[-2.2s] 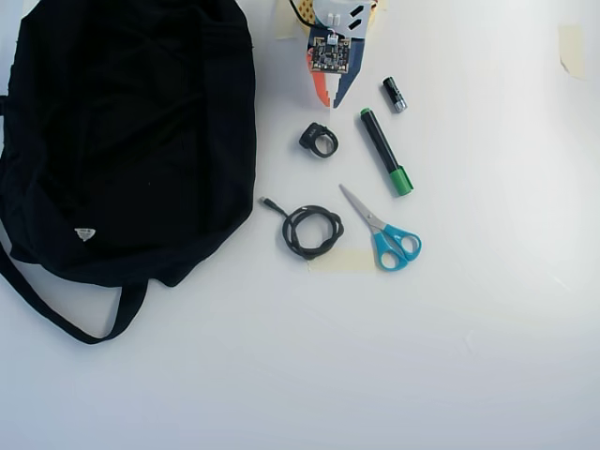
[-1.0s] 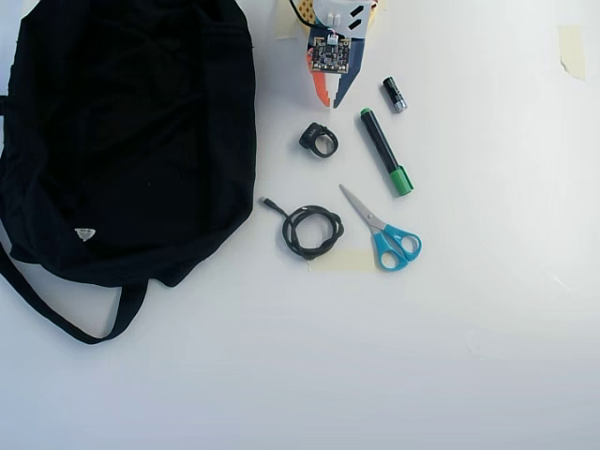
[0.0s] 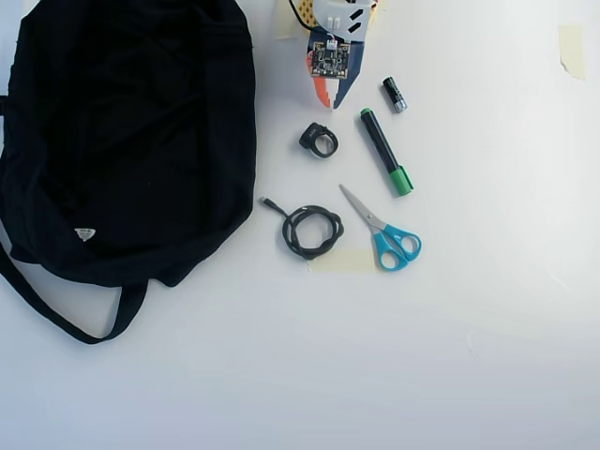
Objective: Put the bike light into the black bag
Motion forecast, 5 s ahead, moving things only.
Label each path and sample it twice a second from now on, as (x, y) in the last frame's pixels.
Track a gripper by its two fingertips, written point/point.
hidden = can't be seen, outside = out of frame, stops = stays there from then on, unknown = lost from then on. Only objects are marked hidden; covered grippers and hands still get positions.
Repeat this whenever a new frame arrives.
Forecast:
gripper with orange and blue fingers: (328, 107)/(335, 108) (346, 140)/(355, 141) (364, 188)/(375, 188) (352, 199)/(362, 201) (339, 211)/(350, 213) (333, 189)/(342, 191) (344, 145)/(352, 146) (348, 113)/(356, 113) (343, 113)/(351, 113) (325, 120)/(334, 121) (311, 129)/(324, 133)

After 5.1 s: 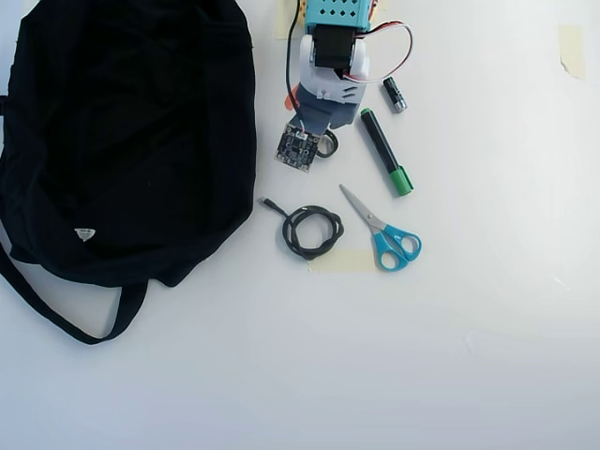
black bike light with ring strap: (319, 141) (319, 141) (319, 141) (319, 141) (319, 141) (319, 142) (322, 147) (324, 152) (329, 151) (334, 143) (328, 116)
gripper with orange and blue fingers: (308, 131)/(322, 135) (305, 136)/(321, 142) (304, 140)/(322, 145) (300, 139)/(322, 147) (296, 138)/(322, 149) (295, 138)/(323, 150) (301, 142)/(323, 151) (307, 145)/(324, 152) (312, 146)/(328, 151) (317, 142)/(334, 143) (307, 118)/(327, 119)

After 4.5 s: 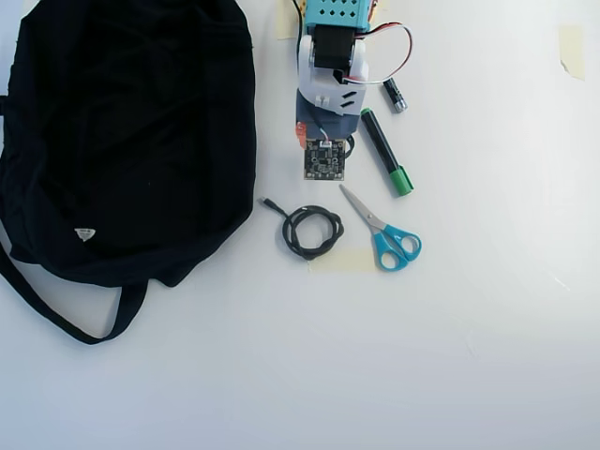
black bike light with ring strap: (334, 143) (328, 116) (298, 117) (237, 99) (176, 81) (136, 72) (130, 77) stops
gripper with orange and blue fingers: (317, 142)/(334, 143) (307, 118)/(327, 119) (274, 120)/(294, 126) (215, 98)/(234, 106) (157, 77)/(173, 86) (154, 75)/(168, 84) (236, 102)/(246, 108) (295, 118)/(302, 120) (319, 114)/(326, 115) (329, 110)/(336, 111) (328, 107)/(336, 108)

